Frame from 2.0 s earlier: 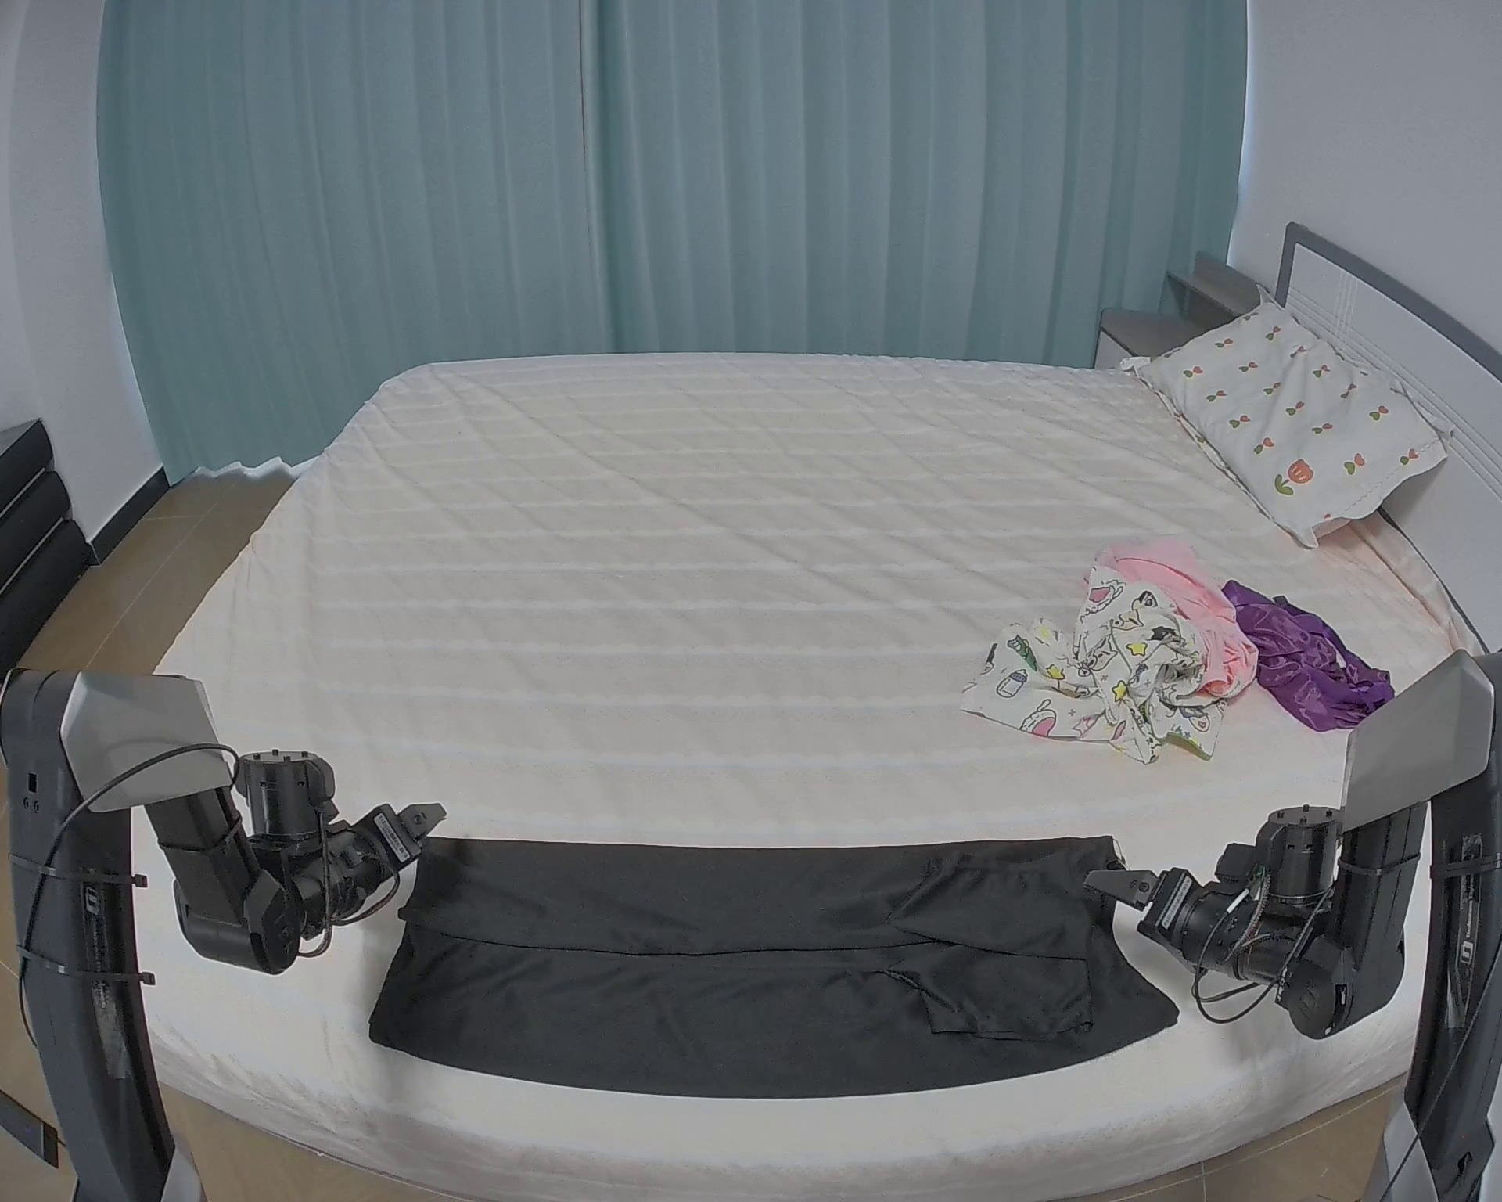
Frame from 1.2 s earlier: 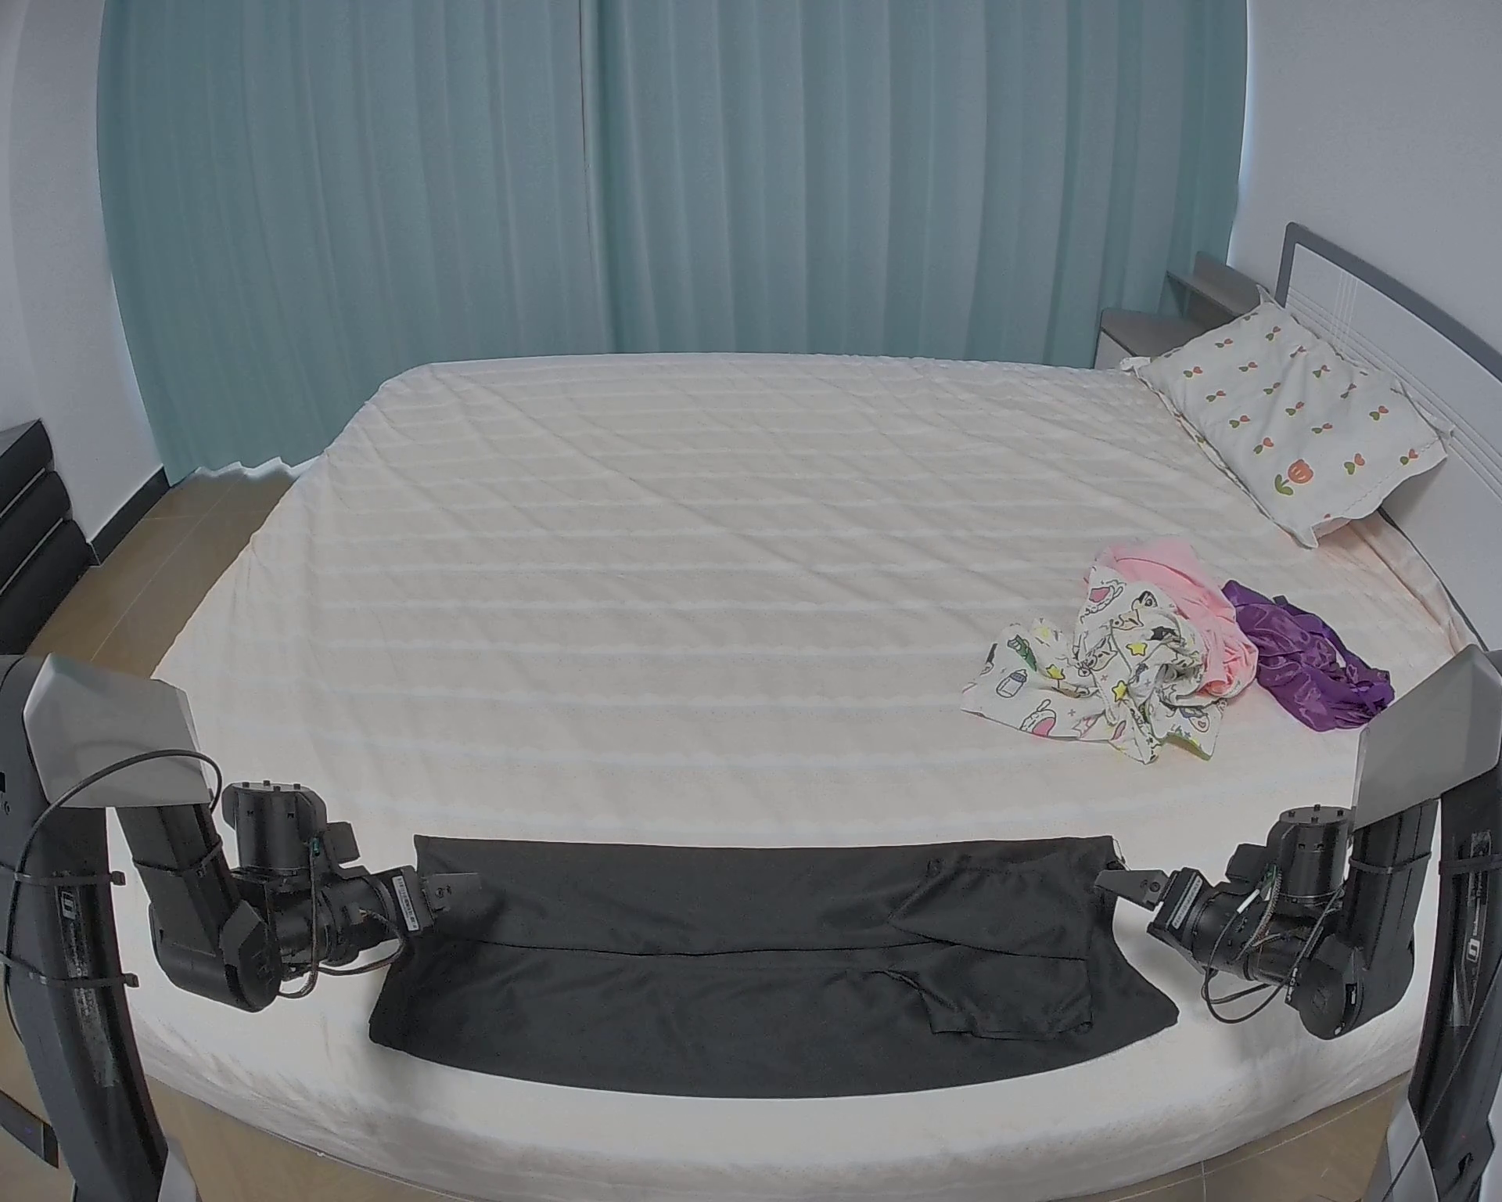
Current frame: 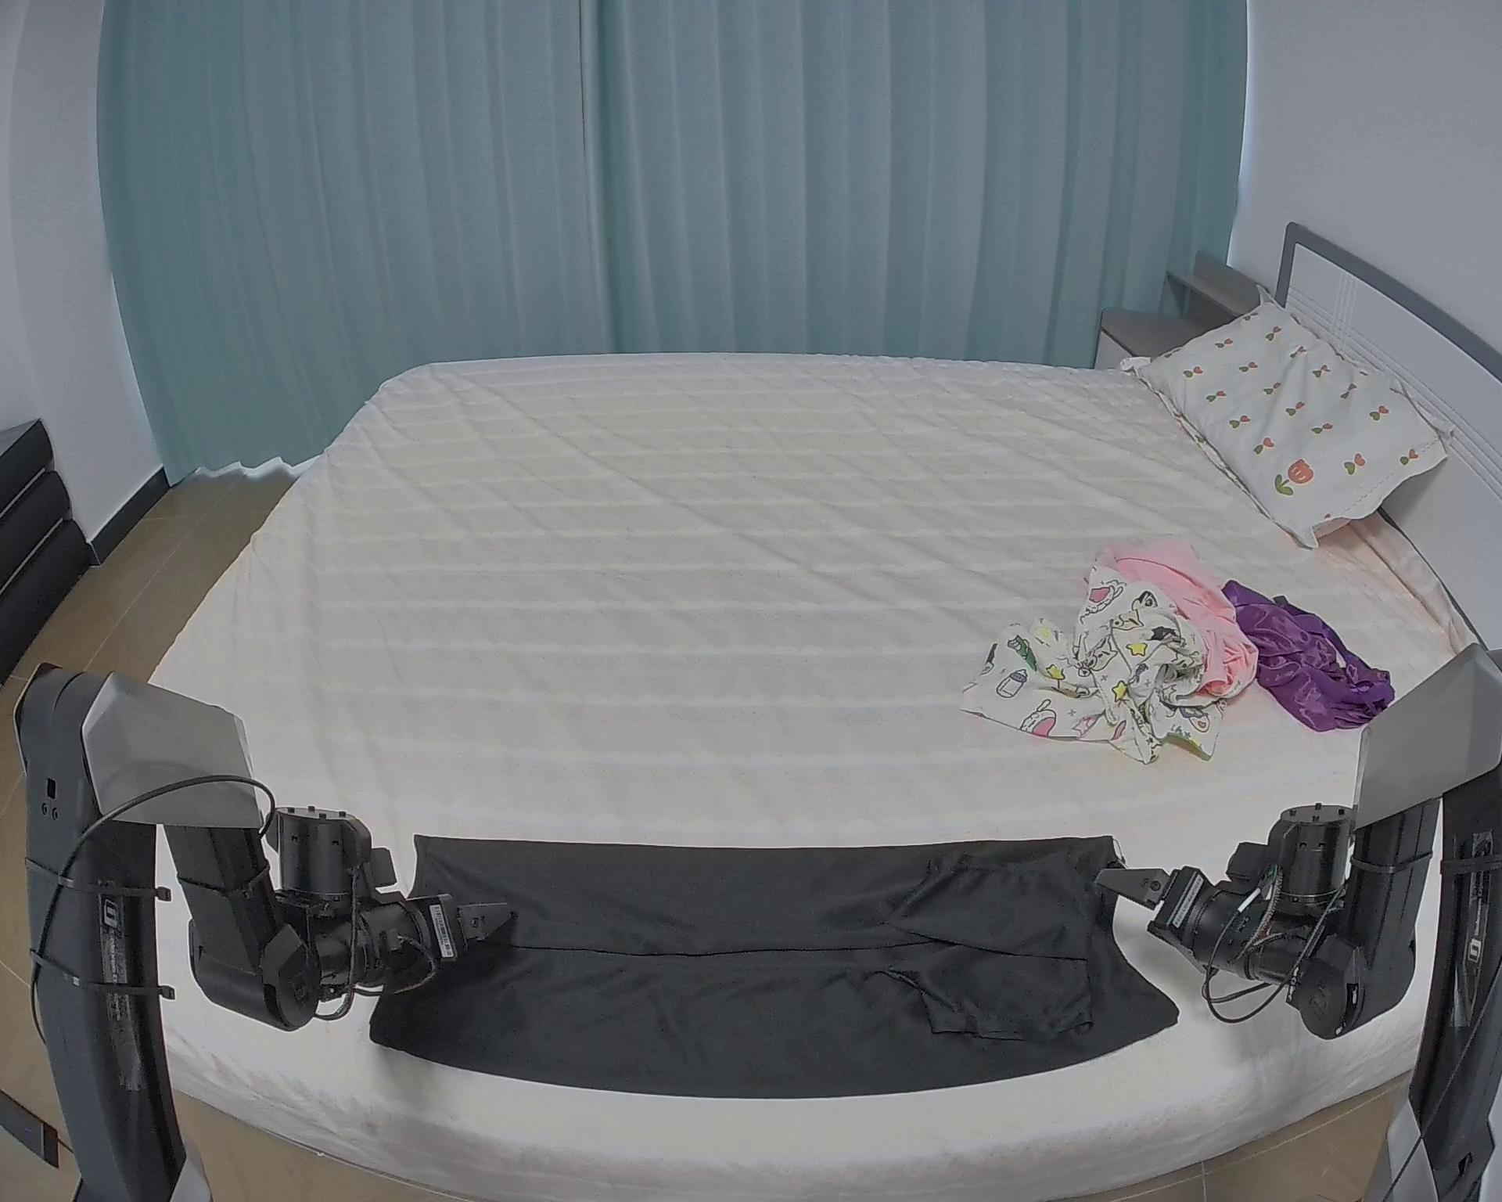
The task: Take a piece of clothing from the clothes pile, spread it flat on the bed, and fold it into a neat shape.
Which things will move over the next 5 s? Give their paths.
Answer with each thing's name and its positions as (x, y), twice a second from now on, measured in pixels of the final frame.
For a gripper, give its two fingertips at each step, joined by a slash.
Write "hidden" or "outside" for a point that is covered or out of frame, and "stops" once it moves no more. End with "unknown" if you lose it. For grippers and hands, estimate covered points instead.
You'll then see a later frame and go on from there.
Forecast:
black trousers: (770, 965) (770, 965) (770, 965) (770, 965) (762, 965) (725, 964) (670, 963) (688, 964) (701, 966) (684, 970) (619, 974)
robot's left gripper: (421, 921)/(505, 910) (416, 906)/(502, 898) (420, 914)/(505, 906) (426, 918)/(506, 910) (450, 914)/(457, 913) (389, 892)/(396, 891) (306, 869)/(313, 866) (375, 869)/(383, 866) (458, 884)/(467, 883) (496, 887)/(506, 886) (545, 895)/(555, 894)

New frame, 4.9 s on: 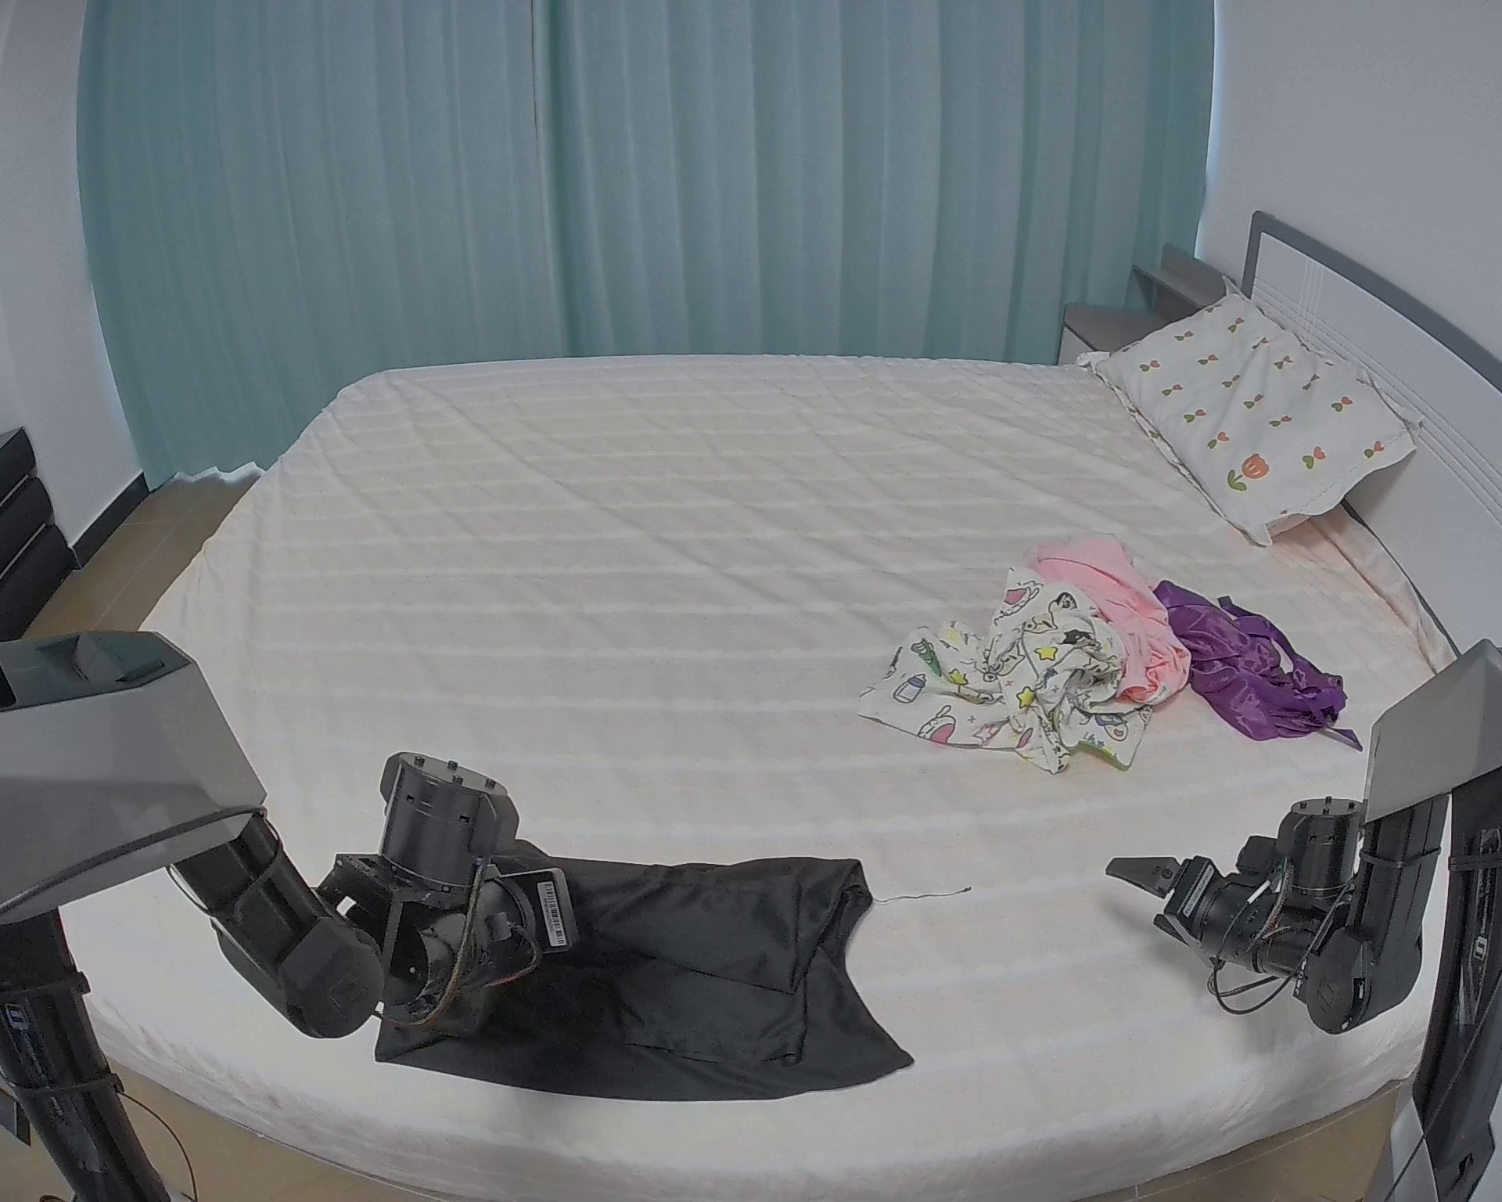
black trousers: (634, 974) (561, 974) (535, 981) (535, 979) (538, 952) (543, 929) (578, 927) (666, 931) (750, 939) (831, 948) (831, 948)
robot's left gripper: (535, 897)/(545, 896) (598, 889)/(609, 888) (627, 898)/(640, 895) (610, 905)/(720, 862) (544, 968)/(649, 918) (512, 995)/(612, 941) (473, 979)/(559, 916) (435, 973)/(511, 903) (422, 971)/(492, 899) stops
robot's right gripper: (1115, 864)/(1160, 916) (1112, 865)/(1158, 917) (1110, 868)/(1156, 919) (1110, 869)/(1156, 921) (1110, 870)/(1156, 922) (1104, 872)/(1151, 922) (1093, 872)/(1142, 921) (1031, 875)/(1091, 916) (877, 915)/(961, 936) (830, 926)/(929, 943) (864, 946)/(927, 954)

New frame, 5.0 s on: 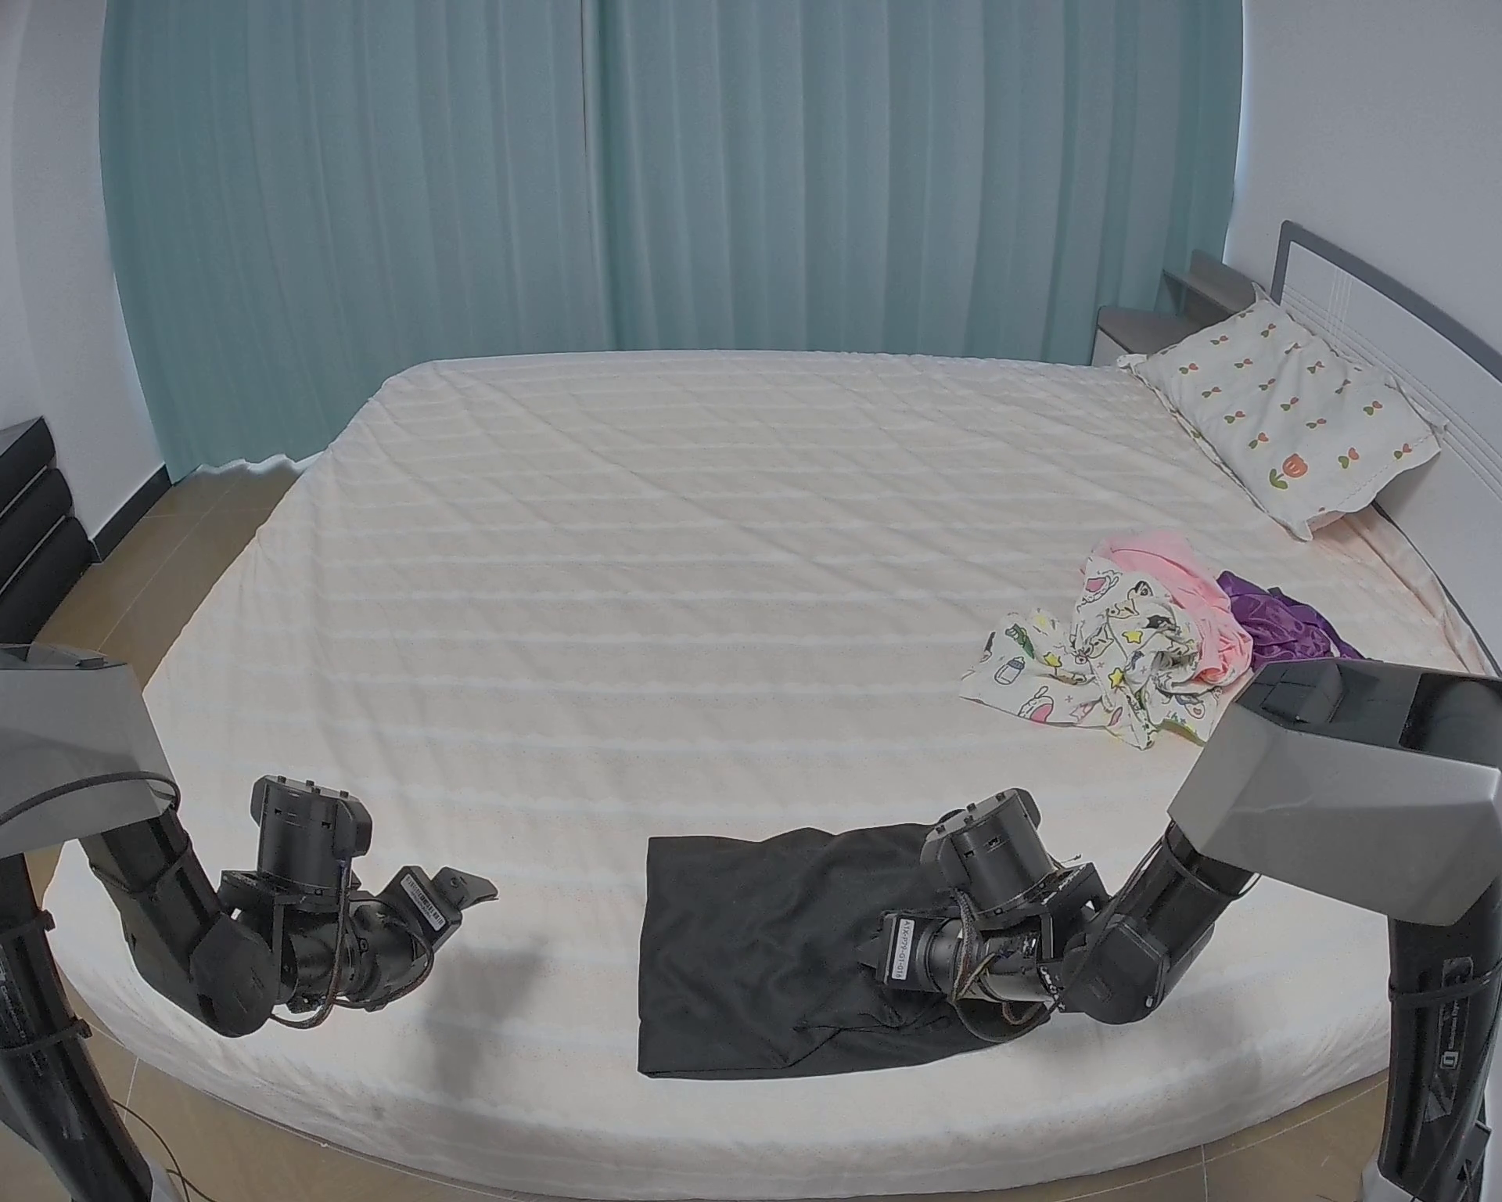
robot's right gripper: (864, 946)/(927, 954) (945, 961)/(951, 962) (1025, 1005)/(1031, 1005) (1012, 987)/(1112, 1002) (981, 965)/(1066, 984) (1051, 993)/(1057, 994) (1015, 939)/(1102, 968) (961, 804)/(1042, 845) (984, 810)/(1061, 848) (1020, 797)/(1092, 839) (969, 797)/(1037, 843)

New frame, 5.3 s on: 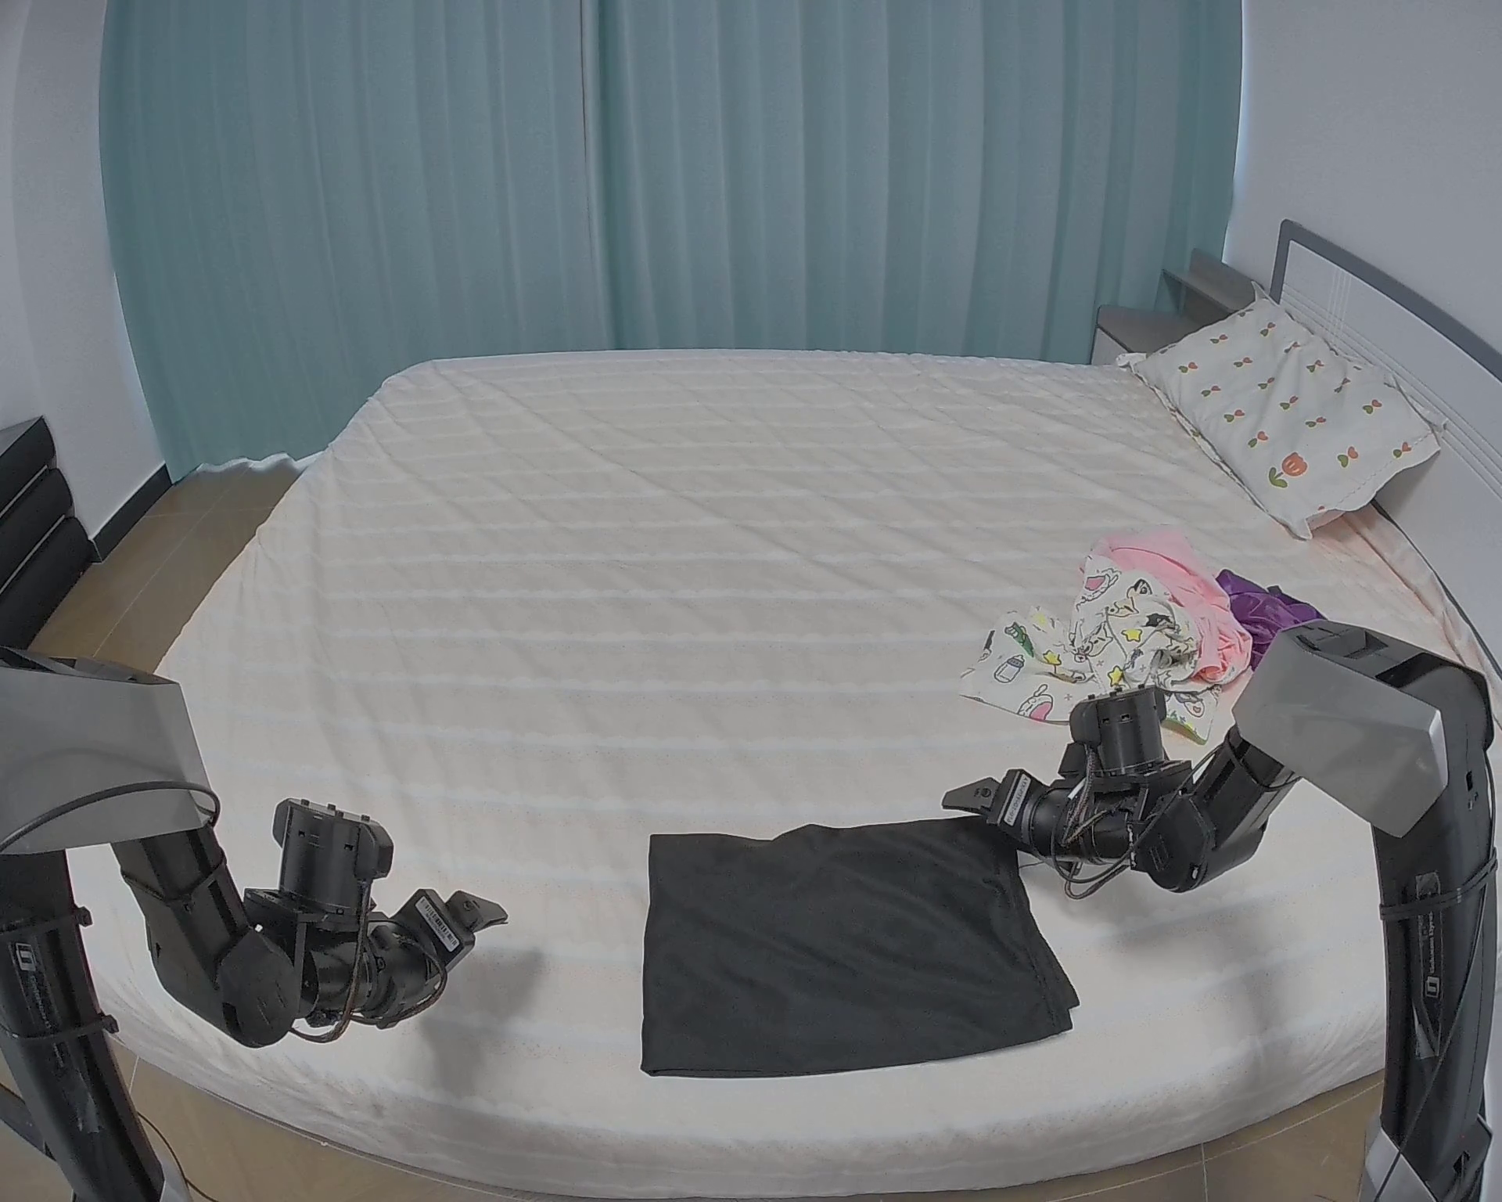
robot's right gripper: (950, 797)/(1013, 838) (985, 793)/(989, 796) (995, 794)/(998, 798) (985, 787)/(1048, 840) (1003, 911)/(1074, 942) (1048, 988)/(1053, 988) (1062, 1000)/(1066, 1000) (1021, 941)/(1097, 952) (983, 798)/(1049, 838) (1003, 808)/(1006, 810) (1004, 798)/(1021, 814)

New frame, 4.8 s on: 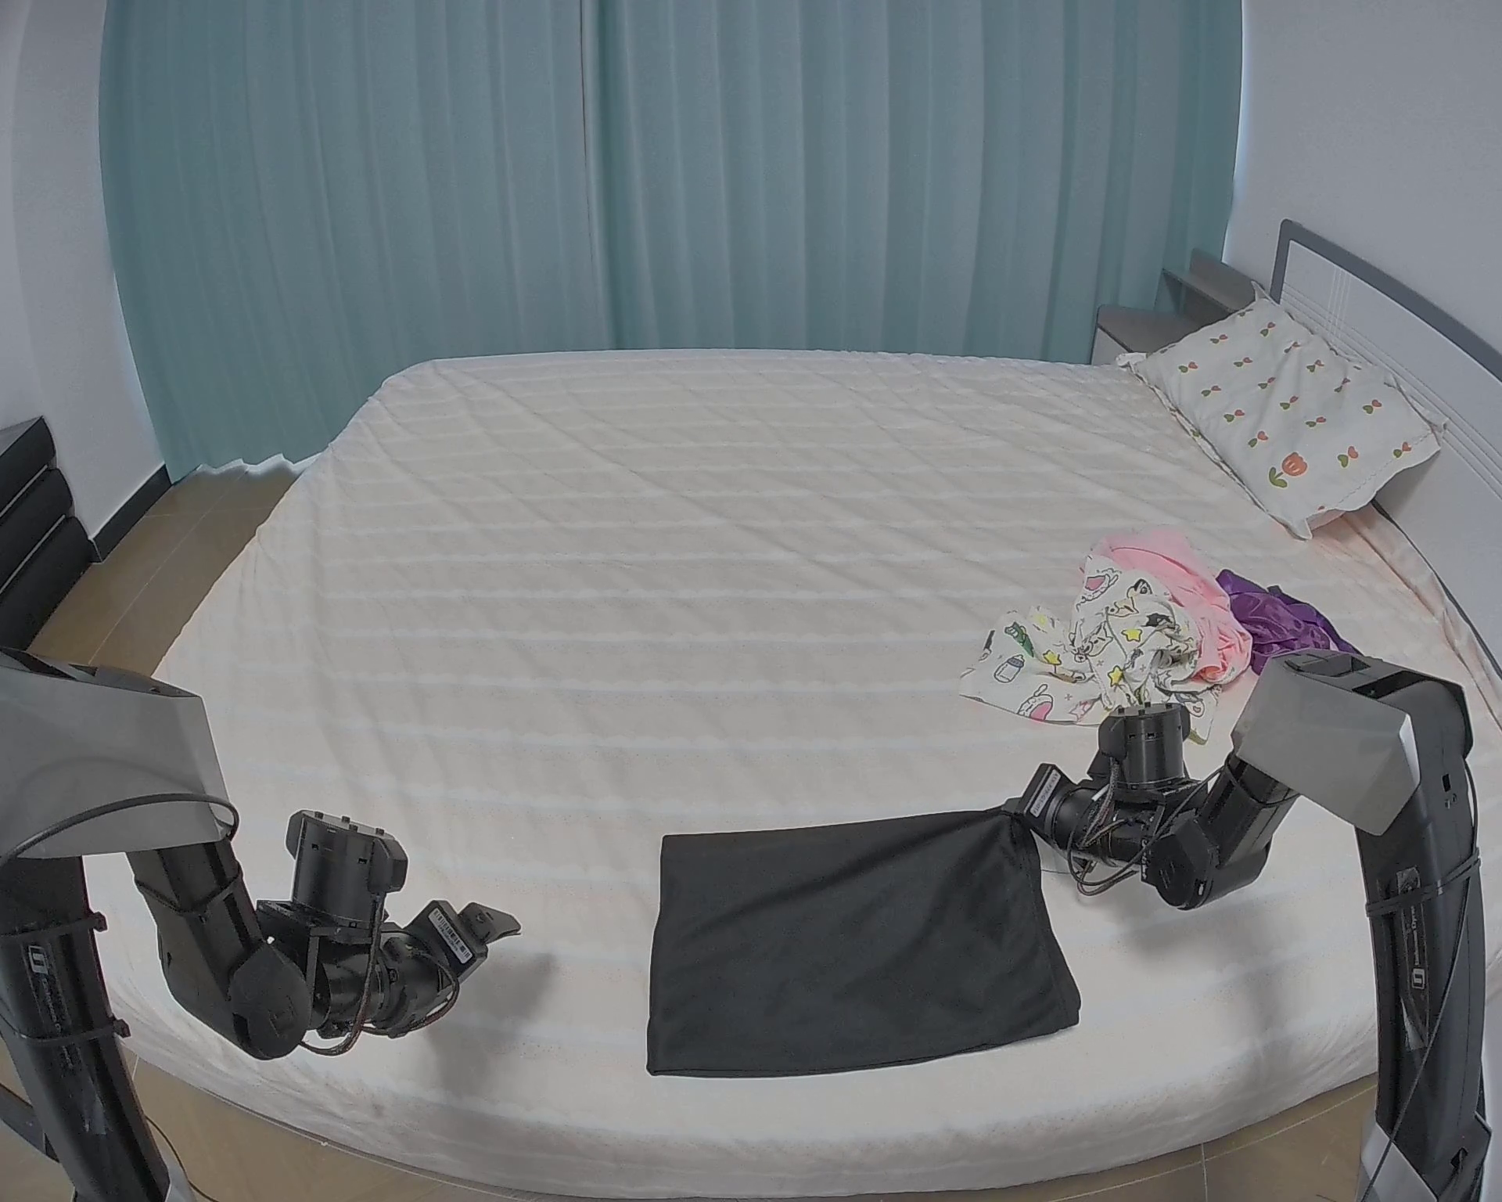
black trousers: (857, 944) (857, 944) (840, 944) (770, 948) (751, 958) (751, 958) (751, 958) (751, 958) (749, 957) (738, 955) (727, 953)
robot's left gripper: (443, 993)/(514, 926) (443, 990)/(514, 923) (467, 994)/(542, 928) (491, 976)/(570, 912) (496, 957)/(586, 912) (518, 950)/(611, 922) (553, 936)/(644, 912) (575, 940)/(664, 924) (607, 925)/(629, 921) (581, 909)/(589, 907) (563, 901)/(570, 899)
robot's right gripper: (1009, 804)/(1012, 807) (1013, 777)/(1070, 831) (1076, 790)/(1121, 858) (1071, 808)/(1117, 875) (1046, 834)/(1098, 894) (1035, 856)/(1090, 912) stops

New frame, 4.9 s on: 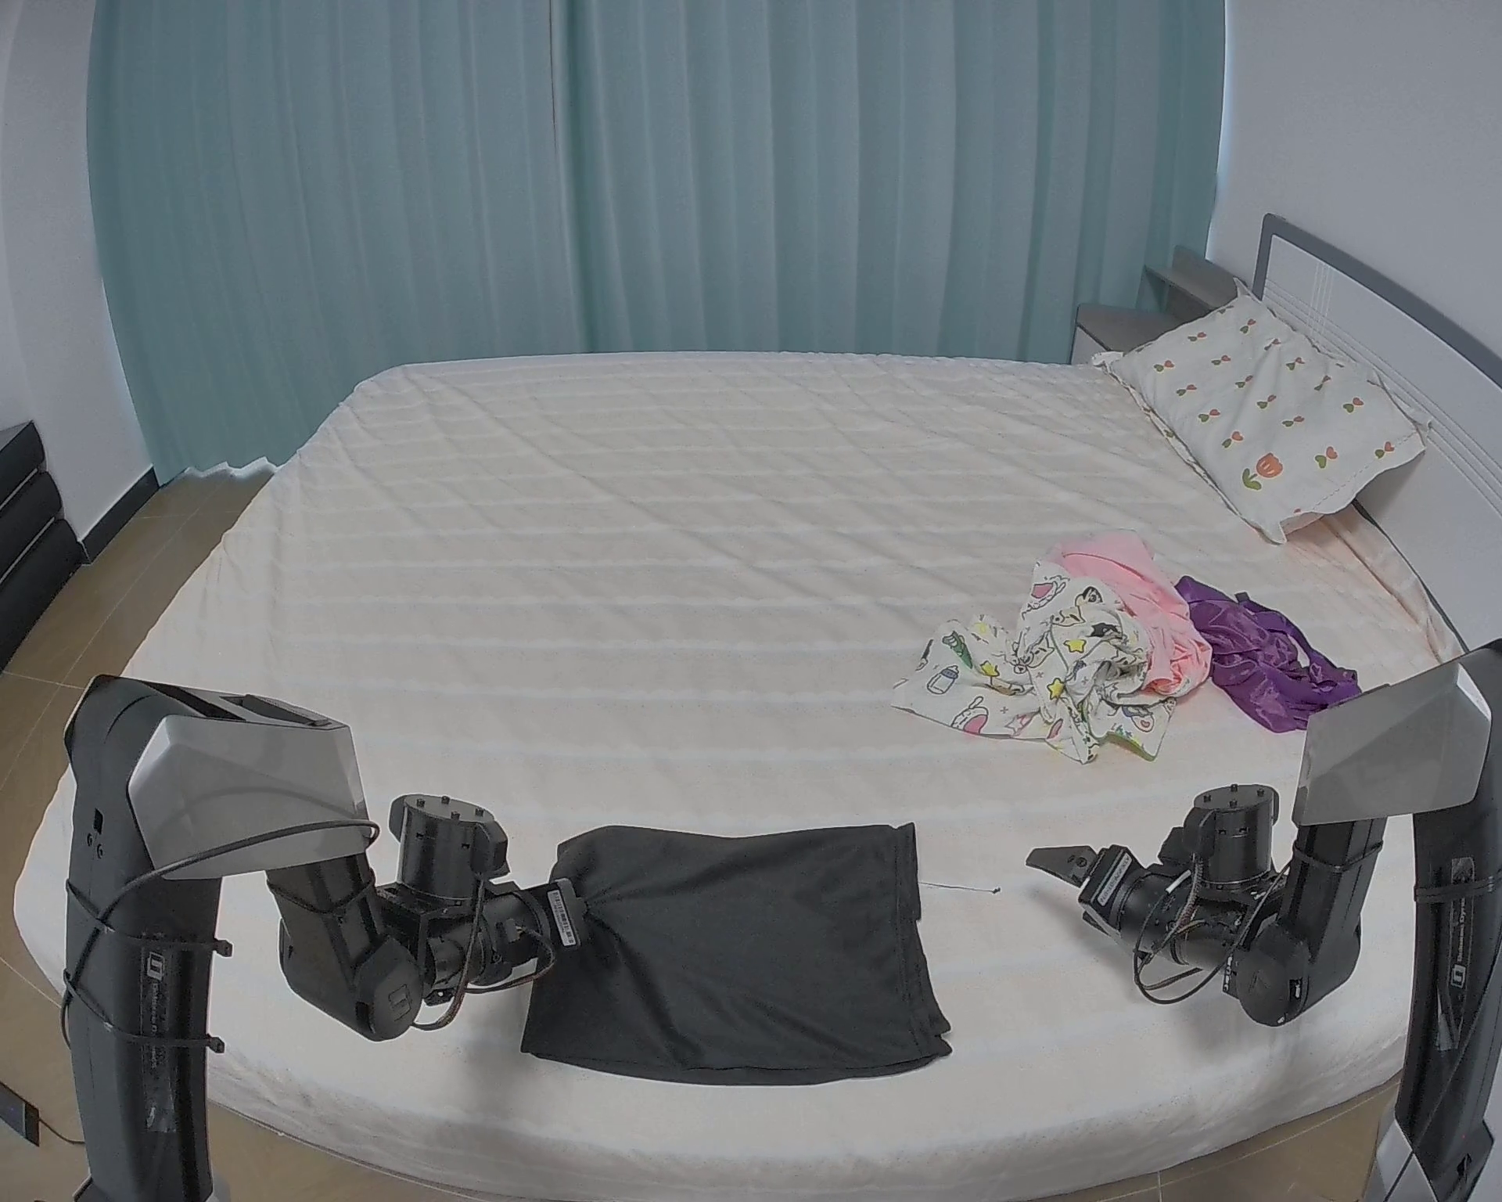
black trousers: (732, 953) (706, 951) (688, 946) (683, 946) (699, 963) (697, 946) (697, 925) (699, 925) (709, 927) stops
robot's left gripper: (569, 904)/(576, 902) (540, 899)/(547, 897) (521, 894)/(528, 891) (513, 900)/(520, 897) (470, 916)/(552, 879) (440, 942)/(519, 901) (422, 963)/(497, 918) stops
robot's right gripper: (1034, 855)/(1087, 911) (1032, 855)/(1086, 911) (1030, 854)/(1084, 910) (1029, 853)/(1083, 909) (1017, 860)/(1073, 914) (904, 919)/(978, 952) (822, 963)/(910, 975) (875, 992)/(883, 993) (913, 1006)/(918, 1006) (879, 961)/(972, 962) (829, 807)/(914, 840)

